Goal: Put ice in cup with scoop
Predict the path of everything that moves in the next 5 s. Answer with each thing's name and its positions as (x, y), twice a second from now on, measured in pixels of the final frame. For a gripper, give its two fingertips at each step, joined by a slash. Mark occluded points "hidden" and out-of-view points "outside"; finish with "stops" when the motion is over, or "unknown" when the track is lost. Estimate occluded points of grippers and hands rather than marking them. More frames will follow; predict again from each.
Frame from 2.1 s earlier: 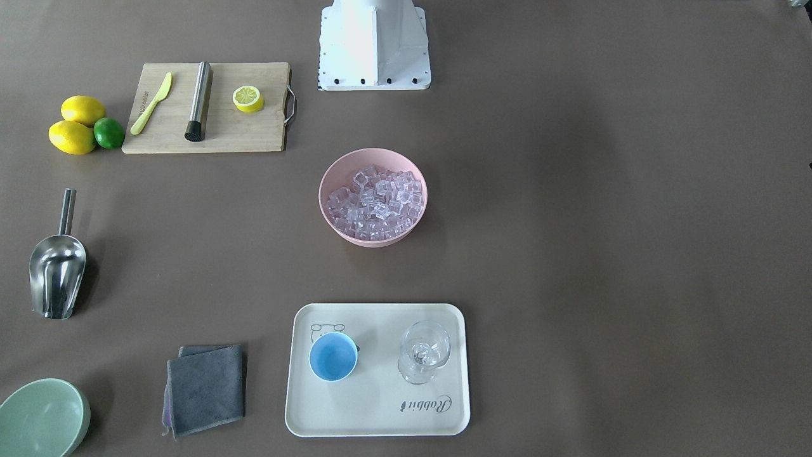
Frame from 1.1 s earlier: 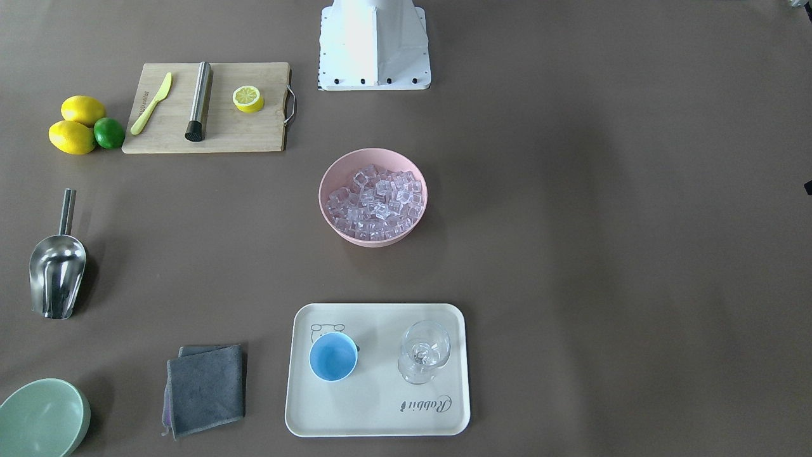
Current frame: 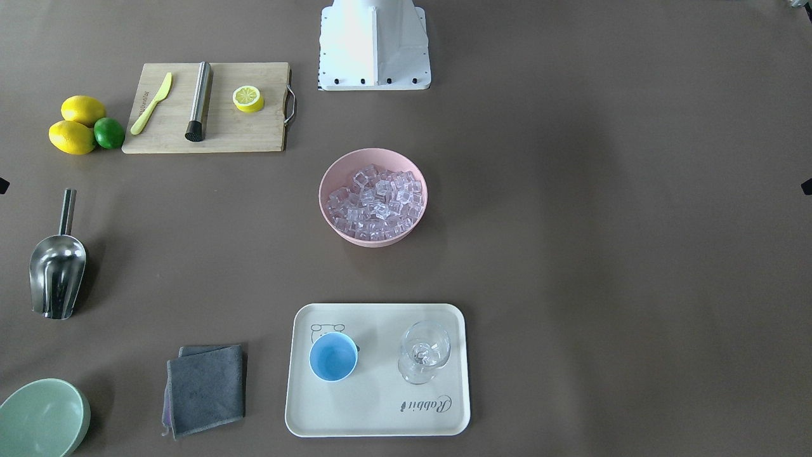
metal scoop: (58, 264) (58, 264) (58, 264) (62, 261) (67, 257) (65, 243) (72, 220) (129, 198) (186, 176) (219, 161) (234, 152)
robot's left gripper: outside/(807, 189) (792, 210)/(747, 193) (664, 214)/(626, 187) (550, 206)/(524, 173) (504, 198)/(483, 164) (482, 196)/(463, 163) (470, 190)/(452, 156) (455, 184)/(438, 151) (443, 194)/(427, 160) (432, 207)/(416, 173) (443, 227)/(427, 192)
robot's right gripper: (16, 191)/outside (50, 205)/(0, 210) (84, 203)/(38, 213) (95, 205)/(50, 216) (88, 214)/(72, 218) (81, 187)/(70, 189) (92, 176)/(80, 180) (108, 178)/(96, 185) (144, 155)/(133, 163) (164, 124)/(157, 134) (156, 107)/(152, 118)

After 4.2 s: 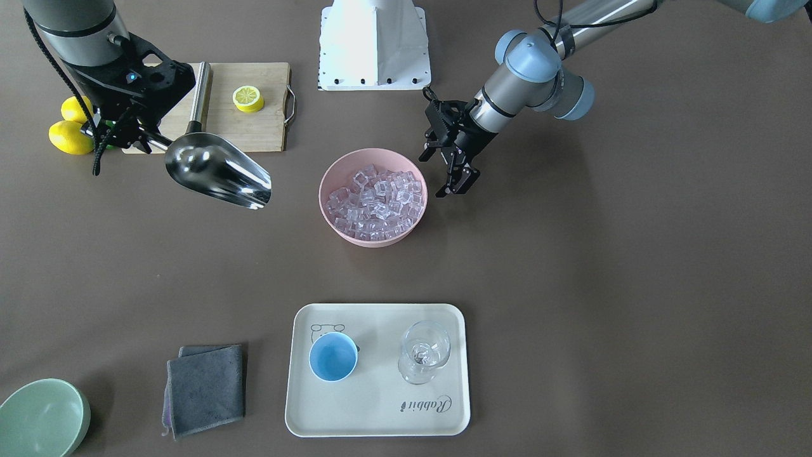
metal scoop: (211, 166) (226, 158) (240, 149) (256, 143) (282, 166) (303, 184) (316, 193) (323, 196) stops
robot's left gripper: (435, 198)/(419, 165) (436, 214)/(419, 180) (447, 233)/(432, 197) (441, 233)/(431, 195) (437, 231)/(427, 193) (431, 229)/(421, 191) (427, 228)/(418, 190) (426, 226)/(417, 188) stops
robot's right gripper: (157, 144)/(148, 153) (164, 111)/(159, 121) (166, 118)/(163, 129) (205, 133)/(203, 145) (228, 148)/(227, 160) (239, 158)/(238, 169) (254, 167)/(252, 179) (262, 169)/(260, 180) (278, 179)/(276, 190) (270, 187)/(268, 197) (259, 185)/(256, 195)

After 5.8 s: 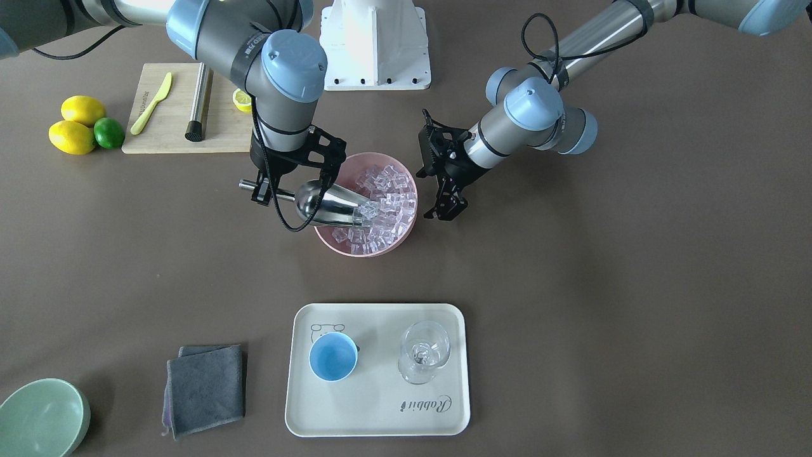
metal scoop: (326, 203) (322, 194) (323, 181) (326, 167) (329, 152) (326, 144) (309, 160) (278, 200) (251, 282) (262, 299) (274, 298)
few clear ice cubes: (368, 211) (359, 203) (354, 189) (351, 172) (347, 155) (325, 148) (299, 162) (273, 196) (255, 271) hidden hidden
robot's left gripper: (425, 217)/(418, 179) (425, 216)/(418, 178) (425, 215)/(418, 177) (425, 214)/(419, 176) (426, 214)/(420, 176) (444, 212)/(436, 173) (460, 213)/(450, 174) (524, 244)/(503, 205) (625, 275)/(587, 238) (743, 256)/(693, 228) outside/(784, 208)
robot's right gripper: (271, 195)/(268, 204) (267, 190)/(264, 199) (267, 186)/(264, 194) (272, 179)/(268, 187) (280, 159)/(276, 167) (282, 153)/(278, 161) (244, 166)/(238, 175) (240, 192)/(230, 200) (237, 224)/(225, 229) (252, 229)/(238, 233) (250, 225)/(237, 231)

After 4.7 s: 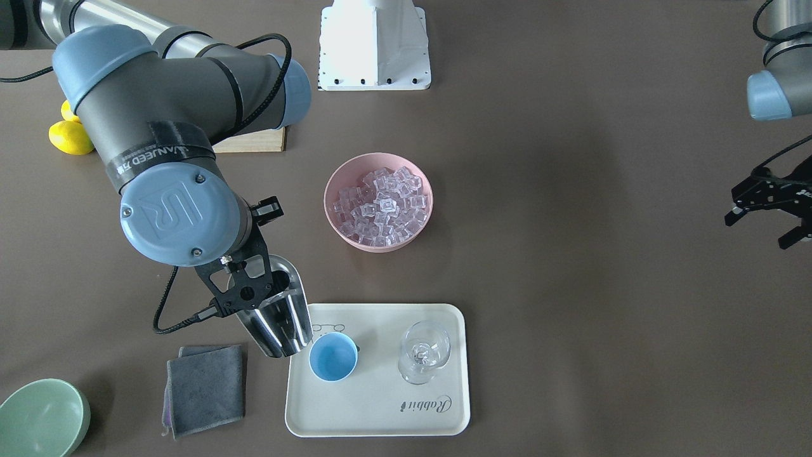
metal scoop: (270, 300) (277, 297) (285, 294) (286, 292) (286, 292) (287, 291) (189, 259) (92, 227) (61, 229) (44, 235) (39, 239)
robot's left gripper: (799, 240)/(748, 221) outside/(799, 194) outside outside outside stops
robot's right gripper: (250, 224)/(237, 229) (247, 221)/(235, 227) (244, 218)/(232, 226) (247, 222)/(235, 229) (246, 222)/(234, 230) (204, 203)/(192, 210) (122, 157)/(109, 162) (101, 166)/(88, 166) (86, 182)/(75, 183) (71, 181)/(60, 181) (66, 193)/(56, 193)

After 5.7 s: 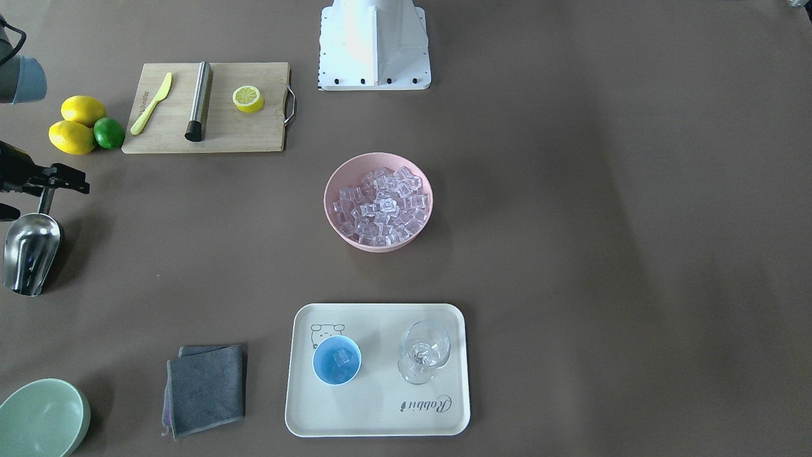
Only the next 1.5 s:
robot's right gripper: (90, 191)/(52, 194) (74, 182)/(29, 182) outside outside

